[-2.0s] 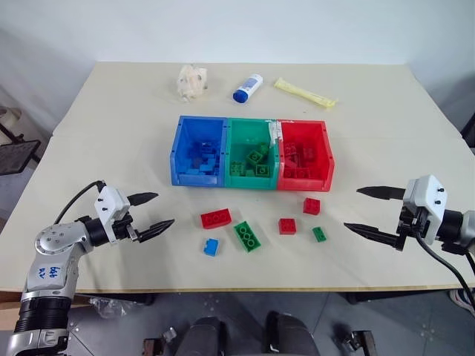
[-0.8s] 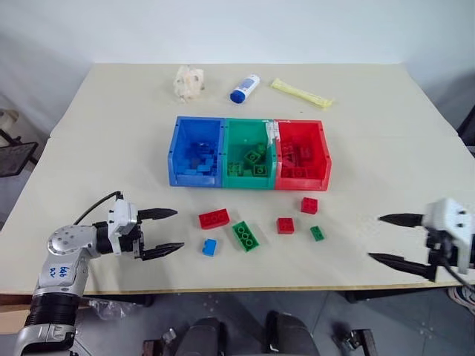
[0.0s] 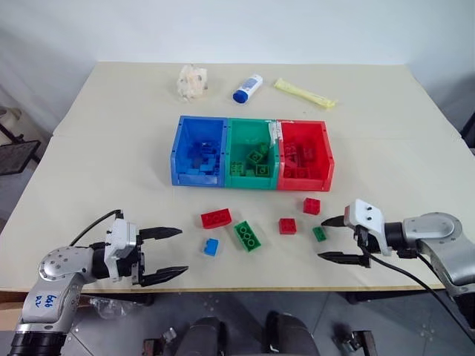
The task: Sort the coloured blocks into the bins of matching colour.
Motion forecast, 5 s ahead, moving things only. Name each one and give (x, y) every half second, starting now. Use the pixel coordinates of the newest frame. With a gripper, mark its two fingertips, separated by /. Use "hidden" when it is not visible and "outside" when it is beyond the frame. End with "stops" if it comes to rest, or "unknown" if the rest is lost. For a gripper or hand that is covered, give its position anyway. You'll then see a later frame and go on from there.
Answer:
small green block: (319, 234) (310, 231) (289, 201) (264, 163) (255, 148) (262, 149) stops
square red block: (312, 206) (312, 206) (309, 205) (305, 204) (304, 204) (310, 205) (310, 205) (310, 205) (309, 179) (310, 147) (300, 155)
left gripper: (183, 231)/(189, 267) (182, 226)/(189, 261) (184, 215)/(192, 249) (185, 206)/(194, 238) (186, 200)/(194, 231) (183, 198)/(190, 229) (184, 200)/(190, 231) (183, 208)/(190, 241) (183, 205)/(191, 239) (186, 201)/(193, 234) (187, 201)/(194, 235)
right gripper: (321, 224)/(317, 254) (315, 229)/(312, 237) (297, 193)/(291, 207) (276, 147)/(265, 170) (282, 143)/(271, 177) (352, 214)/(342, 246) (341, 197)/(330, 228) (312, 196)/(303, 222) (312, 171)/(302, 193) (314, 140)/(302, 157) (318, 151)/(307, 179)

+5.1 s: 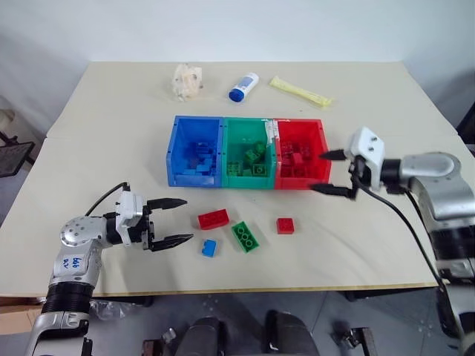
square red block: (285, 225) (284, 225) (283, 224) (281, 223) (292, 175) (304, 151) (307, 153) (307, 153) (307, 153) hidden hidden
long green block: (246, 235) (246, 235) (246, 235) (246, 235) (246, 235) (246, 235) (246, 235) (246, 235) (246, 235) (246, 189) (247, 153)
left gripper: (188, 202)/(194, 235) (187, 206)/(193, 240) (187, 212)/(194, 247) (188, 217)/(194, 253) (191, 211)/(197, 247) (193, 206)/(199, 240) (192, 207)/(198, 241) (190, 212)/(196, 247) (188, 217)/(195, 252) (188, 212)/(196, 247) (188, 208)/(197, 242)
right gripper: (318, 156)/(308, 186) (312, 185)/(305, 212) (297, 200)/(292, 222) (283, 215)/(280, 231) (297, 165)/(288, 184) (312, 157)/(300, 184) (298, 182)/(287, 214) (268, 202)/(257, 234) (246, 220)/(233, 252) (251, 179)/(238, 202) (256, 144)/(242, 162)

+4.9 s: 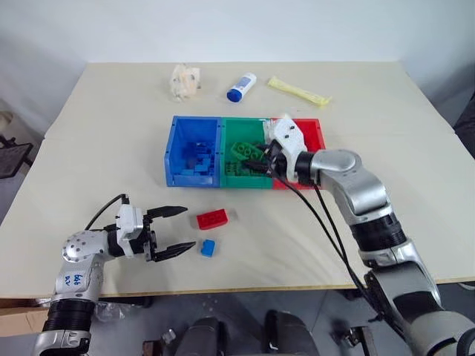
small green block: hidden (254, 148) (255, 148) (261, 148) (263, 148) (265, 148) hidden hidden hidden hidden (265, 148)
square red block: hidden hidden (290, 159) (296, 159) (299, 159) (301, 159) (304, 160) (307, 161) (305, 160) (304, 159) (301, 159)
square red block: hidden hidden (298, 151) (305, 151) (307, 152) (310, 152) (313, 153) (316, 154) (315, 153) (313, 153) (310, 152)
long green block: (247, 153) (249, 156) (249, 158) (255, 158) (257, 158) (259, 158) hidden hidden hidden (263, 157) (260, 157)
long red block: (214, 219) (209, 220) (209, 220) (213, 219) (215, 218) (217, 217) (253, 193) (290, 169) (295, 157) (298, 146) (295, 146)
left gripper: (188, 208)/(197, 243) (191, 205)/(198, 239) (180, 204)/(194, 235) (151, 220)/(172, 246) (177, 212)/(194, 234) (220, 207)/(227, 225) (255, 184)/(265, 201) (289, 162)/(303, 178) (290, 144)/(309, 167) (281, 147)/(297, 179) (200, 207)/(209, 240)
right gripper: (255, 147)/(242, 162) (258, 131)/(243, 159) (284, 188)/(283, 224) (298, 187)/(299, 222) (300, 190)/(298, 223) (300, 193)/(295, 226) (316, 193)/(308, 226) (332, 193)/(321, 225) (334, 190)/(320, 222) (333, 186)/(318, 219) (320, 188)/(312, 221)

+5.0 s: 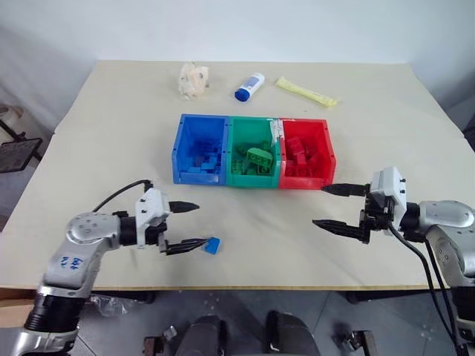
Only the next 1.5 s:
small blue block: (212, 245) (211, 226) (209, 203) (208, 179)
left gripper: (200, 207)/(209, 240) (196, 198)/(204, 227) (201, 184)/(209, 207) (206, 171)/(215, 188)
right gripper: (320, 188)/(312, 221) (315, 190)/(309, 224) (314, 195)/(308, 229) (312, 200)/(307, 234)

